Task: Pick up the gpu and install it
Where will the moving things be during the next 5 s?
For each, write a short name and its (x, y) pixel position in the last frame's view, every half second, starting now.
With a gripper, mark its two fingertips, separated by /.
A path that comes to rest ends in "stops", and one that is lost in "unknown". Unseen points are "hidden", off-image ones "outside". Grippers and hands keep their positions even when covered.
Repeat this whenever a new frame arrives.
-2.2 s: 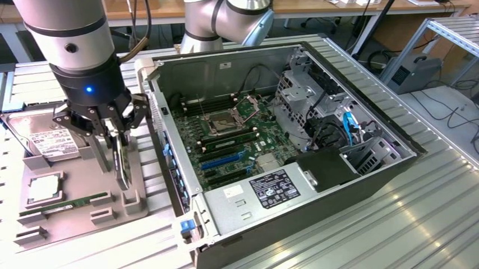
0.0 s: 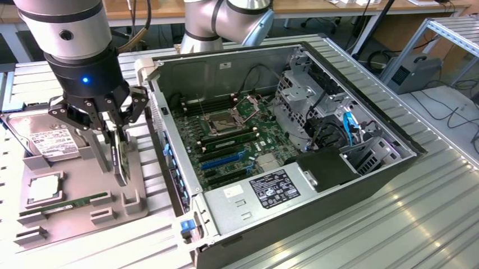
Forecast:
graphics card: (120, 156) (120, 156) (119, 155) (119, 155) (119, 155) (118, 152) (116, 148) (114, 145) stops
gripper: (122, 138)/(111, 140) (122, 137)/(111, 139) (122, 137)/(111, 139) (122, 136)/(110, 138) (122, 136)/(110, 138) (120, 131)/(109, 133) (119, 129)/(108, 131) (118, 125)/(106, 127) stops

